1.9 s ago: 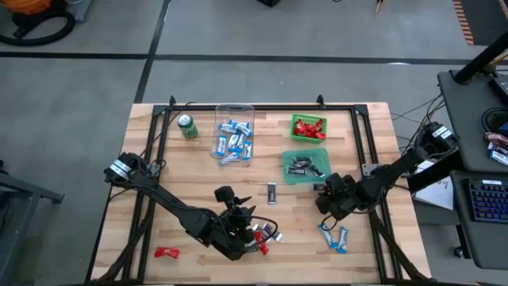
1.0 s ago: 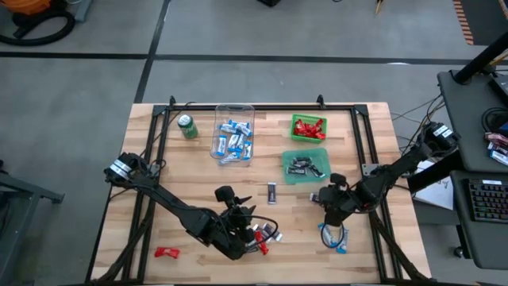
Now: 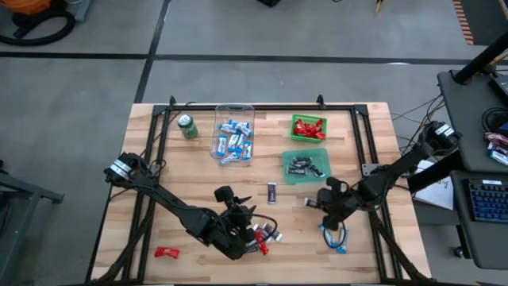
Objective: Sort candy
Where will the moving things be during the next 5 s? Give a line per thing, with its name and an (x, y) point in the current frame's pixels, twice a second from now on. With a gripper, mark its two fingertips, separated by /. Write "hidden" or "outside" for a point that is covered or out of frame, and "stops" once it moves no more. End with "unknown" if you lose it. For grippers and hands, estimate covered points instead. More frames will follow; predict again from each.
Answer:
dark brown candy bar: (314, 204) (301, 181) (301, 156) hidden hidden (298, 165) (296, 165) (296, 165) (296, 165) (296, 165) hidden
dark brown candy bar: (271, 193) (271, 193) (271, 193) (271, 193) (271, 193) (271, 193) (272, 191) (271, 190) (265, 192) (259, 195) (262, 196)
robot's left gripper: (251, 197)/(255, 204) (252, 201)/(256, 209) (251, 206)/(255, 213) (251, 205)/(255, 213) (259, 200)/(265, 206) (263, 193)/(271, 199) (264, 190)/(273, 196) (266, 190)/(273, 196) (261, 197)/(262, 198) (257, 200)/(257, 200) (257, 204)/(257, 204)
robot's right gripper: (316, 207)/(316, 206) (303, 183)/(303, 182) (311, 154)/(311, 154) (309, 156)/(312, 150) (304, 157)/(308, 152) (299, 166)/(303, 160) (299, 164)/(303, 158) (302, 168)/(306, 163) (301, 168)/(305, 163) (296, 173)/(299, 166) (281, 189)/(281, 181)

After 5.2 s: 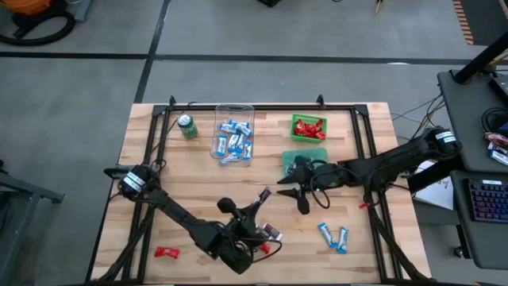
dark brown candy bar: (263, 196) (263, 196) (262, 197) (261, 197) (277, 182) (295, 167) (300, 167) stops
robot's left gripper: (259, 202)/(259, 202) (260, 201)/(260, 201) (260, 200)/(260, 200) (260, 200)/(260, 200) (258, 198)/(261, 201) (256, 197)/(262, 203) (260, 200)/(265, 206) (225, 225)/(229, 231) (175, 249)/(176, 257) (171, 246)/(173, 254) (175, 245)/(176, 245)
robot's right gripper: (277, 191)/(277, 184) (266, 192)/(266, 185) (263, 192)/(263, 188) (263, 190)/(263, 190) (266, 189)/(266, 188) (305, 158)/(305, 157) (310, 156)/(315, 152) (303, 158)/(310, 151) stops

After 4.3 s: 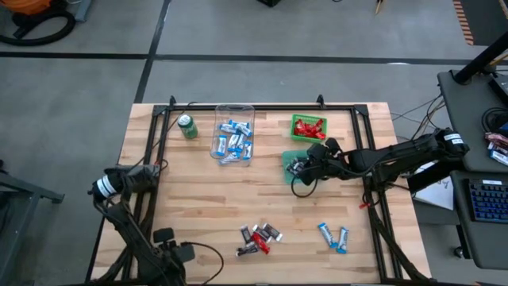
red wrapped candy: hidden hidden hidden (238, 223) (263, 221) (270, 216) (274, 215) (272, 211) hidden (298, 126) (298, 126)
robot's left gripper: (171, 250)/(172, 258) (171, 246)/(172, 249) (206, 232)/(206, 232) (249, 226)/(249, 226) (271, 225)/(271, 225) (271, 215)/(271, 215) (273, 215)/(273, 216) (269, 202)/(271, 210) (253, 189)/(258, 197) stops
robot's right gripper: (300, 159)/(307, 152) (300, 159)/(306, 152) (299, 160)/(305, 153) (283, 191)/(282, 181) (275, 222)/(270, 211) (270, 223)/(266, 212) (267, 218)/(266, 215) (268, 206)/(268, 205) (293, 136)/(294, 135) (302, 120)/(305, 117) (301, 121)/(305, 117)

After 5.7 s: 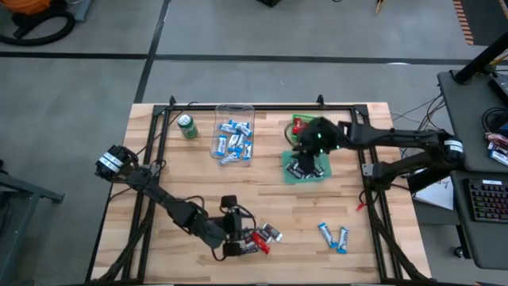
dark brown candy bar: (246, 234) (246, 234) (246, 234) (247, 234) (248, 232) (255, 204) (260, 202) stops
robot's left gripper: (254, 217)/(255, 227) (242, 230)/(240, 239) (242, 227)/(239, 236) (247, 229)/(243, 237) (243, 232)/(242, 232) (250, 206)/(250, 206) (264, 198)/(264, 198) (259, 210)/(259, 210) (250, 208)/(250, 208) (245, 209)/(245, 209) (244, 211)/(244, 211)
robot's right gripper: (291, 155)/(293, 150) (294, 187)/(294, 181) (296, 204)/(296, 198) (299, 210)/(298, 204) (298, 209)/(297, 203) (282, 204)/(282, 198) (268, 196)/(269, 189) (270, 204)/(270, 196) (265, 209)/(265, 202) stops

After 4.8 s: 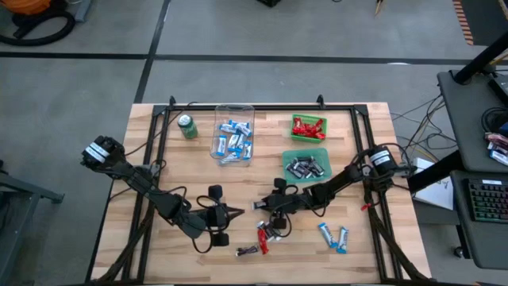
dark brown candy bar: (261, 205) (260, 205) (263, 203) (286, 180) (313, 169) (309, 170) stops
dark brown candy bar: (247, 250) (247, 250) (247, 250) (247, 250) (247, 250) (247, 250) (247, 250) (247, 250) (247, 250) (249, 241) (251, 226)
robot's left gripper: (244, 211)/(244, 211) (245, 211)/(245, 211) (245, 211)/(245, 211) (245, 211)/(245, 211) (246, 209)/(246, 209) (246, 207)/(246, 207) (245, 218)/(245, 220) (246, 235)/(246, 246) (244, 244)/(244, 255) (241, 246)/(241, 248) (242, 234)/(242, 236)
robot's right gripper: (262, 208)/(262, 201) (262, 207)/(262, 206) (261, 204)/(261, 203) (284, 181)/(284, 181) (320, 162)/(320, 162) (314, 162)/(317, 158) (309, 169)/(313, 162) (306, 175)/(309, 167) (306, 177)/(309, 169) (305, 180)/(308, 172) (300, 189)/(301, 181)

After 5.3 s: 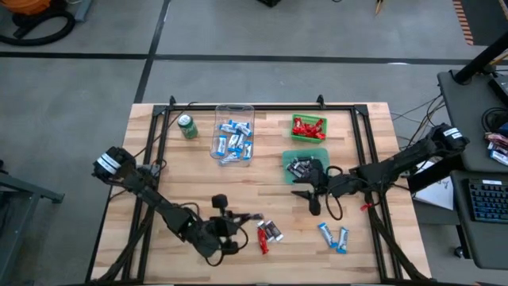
dark brown candy bar: (253, 217) (262, 203) (266, 197) (269, 194) (282, 178) (306, 167) stops
robot's left gripper: (248, 217)/(248, 218) (259, 200)/(260, 201) (260, 198)/(260, 199) (260, 197)/(261, 201) (258, 195)/(261, 203) (258, 195)/(261, 204) (262, 208)/(263, 217) (261, 208)/(263, 217) (260, 206)/(260, 215) stops
robot's right gripper: (292, 192)/(293, 183) (274, 200)/(275, 191) (266, 203)/(266, 194) (266, 199)/(266, 199) (286, 177)/(287, 177) (314, 163)/(314, 163) (310, 165)/(314, 162) (309, 163)/(315, 157) (312, 207)/(315, 201) (325, 235)/(330, 228) (326, 238)/(331, 230)

